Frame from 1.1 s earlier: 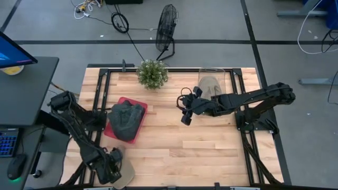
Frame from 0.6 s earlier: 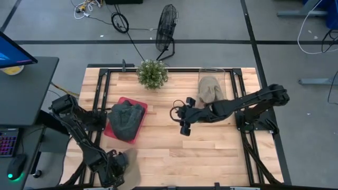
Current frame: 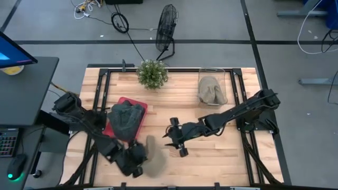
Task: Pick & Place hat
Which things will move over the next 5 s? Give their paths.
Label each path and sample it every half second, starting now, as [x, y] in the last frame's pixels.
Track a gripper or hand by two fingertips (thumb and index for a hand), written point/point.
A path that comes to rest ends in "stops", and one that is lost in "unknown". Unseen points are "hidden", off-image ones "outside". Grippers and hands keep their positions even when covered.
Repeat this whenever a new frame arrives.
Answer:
beige cap: [152, 157] [162, 143] [163, 136] [174, 111] [207, 87] [214, 84] stops
human hand: outside outside outside outside outside outside outside outside outside [0, 180]/[3, 175] [0, 174]/[5, 168]
robot's left gripper: [146, 159]/[146, 159] [160, 145]/[160, 145] [161, 140]/[161, 140] [162, 130]/[163, 134] [162, 125]/[163, 130] [162, 124]/[163, 129] [163, 123]/[164, 128] [158, 118]/[159, 123] [138, 107]/[140, 112] [126, 107]/[129, 111] [123, 106]/[124, 111]
robot's right gripper: [165, 144]/[163, 136] [160, 147]/[158, 140] [166, 140]/[165, 135] [172, 125]/[172, 125] [208, 84]/[208, 84] [211, 85]/[211, 85] [210, 88]/[212, 87] [206, 86]/[210, 84] [202, 99]/[204, 94] [208, 112]/[208, 108] [219, 118]/[218, 114]

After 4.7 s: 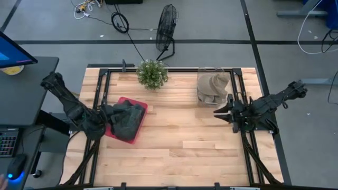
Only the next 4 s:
human hand: [0, 180]/[3, 175] [0, 168]/[7, 162] [0, 163]/[5, 158] [0, 164]/[9, 157] [1, 165]/[11, 157] [1, 166]/[12, 156] [1, 168]/[14, 157] stops
robot's left gripper: [126, 111]/[127, 115] [123, 104]/[124, 109] [127, 105]/[127, 109] [125, 103]/[126, 108] [129, 110]/[129, 115] [130, 119]/[129, 124] stops
robot's right gripper: [213, 116]/[213, 112] [220, 118]/[219, 114] [222, 118]/[221, 114] [219, 121]/[218, 117] [216, 125]/[215, 122] stops

